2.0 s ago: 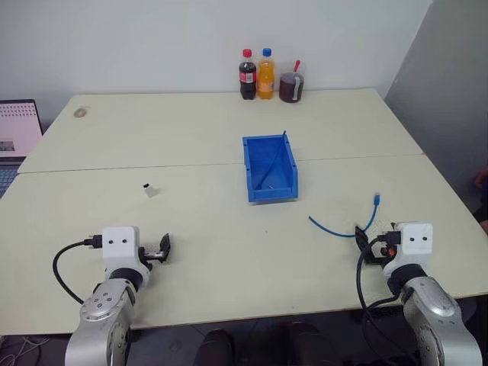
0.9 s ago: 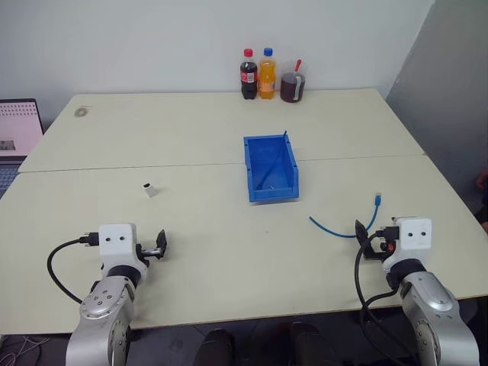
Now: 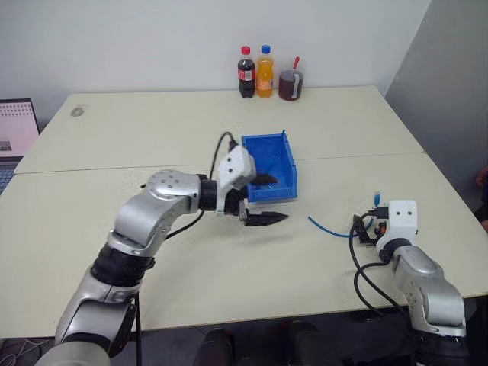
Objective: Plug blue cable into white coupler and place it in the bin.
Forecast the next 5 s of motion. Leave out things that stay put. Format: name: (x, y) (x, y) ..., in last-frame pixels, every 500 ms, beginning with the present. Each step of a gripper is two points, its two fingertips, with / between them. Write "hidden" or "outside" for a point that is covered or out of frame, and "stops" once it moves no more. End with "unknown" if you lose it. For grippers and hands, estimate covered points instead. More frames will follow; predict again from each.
blue network cable: (352, 231) (352, 231) (326, 235) (296, 239) (275, 246) (274, 246) (274, 246) (274, 246) (272, 226) (292, 209) (320, 193)
left gripper: (279, 181)/(289, 217) (275, 188)/(283, 223) (240, 220)/(257, 250) (197, 259)/(223, 285) (156, 293)/(195, 309) (177, 237)/(200, 267) (222, 220)/(225, 254) (223, 236)/(223, 249) (226, 233)/(227, 240) (241, 234)/(242, 238) (256, 239)/(257, 243)
right gripper: (355, 215)/(390, 213) (364, 212)/(383, 211) (326, 218)/(333, 219) (273, 225)/(275, 227) (242, 236)/(242, 245) (284, 197)/(274, 227) (317, 212)/(297, 236) (328, 216)/(306, 241) (322, 206)/(300, 230) (307, 212)/(290, 230) (289, 226)/(278, 239)

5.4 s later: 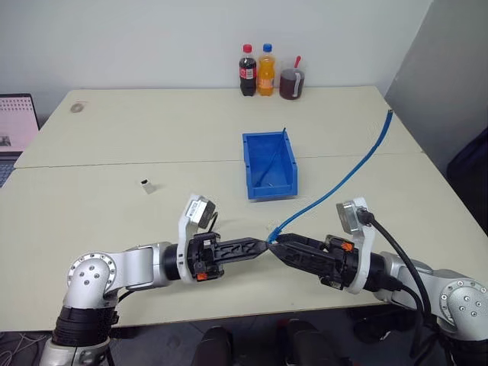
blue network cable: (342, 180) (342, 175) (339, 166) (337, 161) (334, 156) (331, 151) (331, 150) (333, 151) (331, 154) (332, 154) (309, 164)
white coupler: (149, 190) (149, 190) (149, 190) (149, 190) (149, 190) (149, 190) hidden hidden hidden (207, 211) (246, 241)
left gripper: (268, 243)/(268, 246) (273, 240)/(273, 243) (276, 238)/(276, 241) (242, 229)/(250, 232) (186, 216)/(208, 217) (130, 203)/(165, 203) (131, 191)/(167, 189) (144, 183)/(173, 180) (145, 186)/(161, 184) (185, 202)/(195, 207) (244, 238)/(250, 250)
right gripper: (274, 237)/(268, 246) (274, 232)/(271, 237) (274, 229)/(272, 233) (275, 222)/(273, 226) (276, 212)/(274, 216) (277, 202)/(276, 206) (279, 201)/(278, 205) (282, 202)/(281, 206) (283, 204)/(281, 208) (286, 205)/(284, 209) (278, 210)/(276, 215)

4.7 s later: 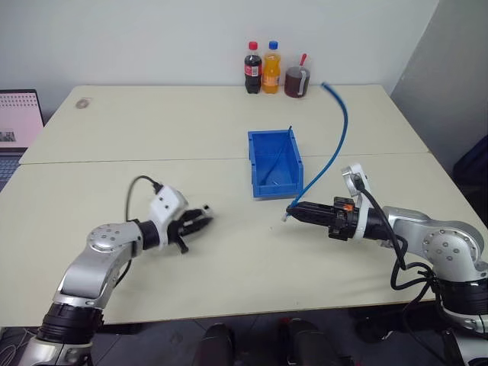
blue network cable: (333, 154) (296, 177) (274, 201) (268, 218) (264, 231) (254, 242) (239, 245) (246, 251) (243, 252) (263, 189) (288, 110)
white coupler: (207, 211) (253, 240) (259, 239) (259, 240) (258, 240) (258, 240) (256, 240) (256, 242) (255, 243) (258, 215) (263, 179)
left gripper: (205, 210)/(213, 218) (251, 237)/(256, 249) (258, 236)/(262, 248) (258, 236)/(262, 248) (257, 236)/(262, 248) (257, 236)/(261, 247) (255, 237)/(259, 247) (255, 237)/(260, 248) (254, 239)/(259, 249) (240, 220)/(253, 236) (224, 197)/(246, 219)
right gripper: (288, 206)/(286, 210) (272, 214)/(269, 221) (264, 221)/(262, 228) (263, 223)/(261, 230) (261, 225)/(259, 232) (257, 226)/(256, 234) (253, 226)/(253, 235) (254, 228)/(254, 237) (253, 230)/(253, 239) (259, 200)/(259, 207) (268, 163)/(267, 167)

